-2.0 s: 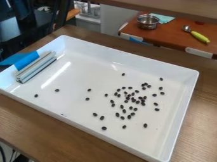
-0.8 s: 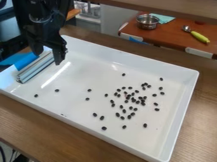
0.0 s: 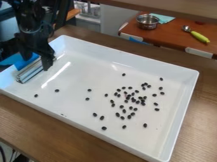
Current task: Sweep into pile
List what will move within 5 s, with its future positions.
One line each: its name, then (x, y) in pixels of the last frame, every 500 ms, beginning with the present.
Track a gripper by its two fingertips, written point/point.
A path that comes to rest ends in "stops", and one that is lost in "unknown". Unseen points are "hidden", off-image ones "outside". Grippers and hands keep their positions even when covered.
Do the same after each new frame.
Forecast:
silver metal bar: (36, 67) (35, 67) (34, 69) (33, 73) (37, 79) (49, 87) (63, 94) (86, 101) (102, 107) (119, 113) (131, 113)
black beans: (127, 100) (126, 99) (126, 99) (126, 100) (126, 100) (127, 100) (129, 101) (131, 102) (135, 104) (139, 107) (148, 112)
black robot gripper: (26, 61)/(46, 71) (27, 66)/(44, 75) (27, 68)/(37, 75) (25, 72)/(33, 77) (30, 78)/(39, 84) (43, 84)/(53, 90) (58, 90)/(68, 96) (82, 95)/(93, 102) (97, 102)/(109, 110) (113, 109)/(125, 117) (124, 109)/(138, 116)

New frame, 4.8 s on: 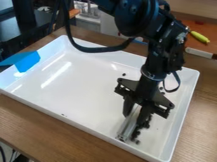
silver metal bar: (133, 120) (129, 102) (111, 78) (101, 72) (102, 77) (112, 79) (132, 88) (140, 92) (132, 82) (124, 73) (89, 78)
black beans: (146, 111) (151, 114) (152, 114) (152, 114) (152, 114) (153, 113) (154, 113) (156, 115) (159, 117) (163, 118) (163, 119)
black robot gripper: (125, 117)/(139, 125) (123, 99)/(136, 103) (104, 75)/(117, 79) (94, 69)/(105, 74) (95, 74)/(106, 78) (106, 76)/(117, 81) (126, 85)/(137, 91) (135, 88)/(147, 95) (126, 78)/(138, 84) (118, 68)/(130, 73) (81, 74)/(91, 80)

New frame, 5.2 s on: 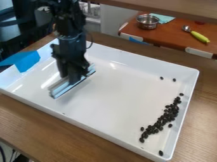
silver metal bar: (72, 81) (65, 91) (74, 96) (85, 103) (99, 111) (112, 119) (125, 115) (128, 92) (115, 70) (118, 74) (128, 82)
black beans: (163, 119) (163, 119) (163, 119) (163, 120) (162, 122) (161, 123) (161, 124) (161, 124) (161, 124) (161, 123) (162, 121)
black robot gripper: (63, 78)/(72, 85) (56, 89)/(64, 96) (65, 93)/(74, 101) (78, 100)/(88, 108) (92, 107)/(104, 115) (106, 115)/(118, 122) (119, 110)/(133, 116) (122, 88)/(135, 92) (110, 66)/(122, 70) (113, 70)/(124, 76) (123, 78)/(133, 84)

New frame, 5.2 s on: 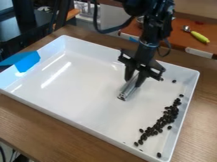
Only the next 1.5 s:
silver metal bar: (132, 85) (119, 77) (106, 70) (93, 62)
black robot gripper: (127, 81)/(137, 87) (113, 74)/(123, 79) (99, 67)/(108, 71) (85, 59)/(94, 63)

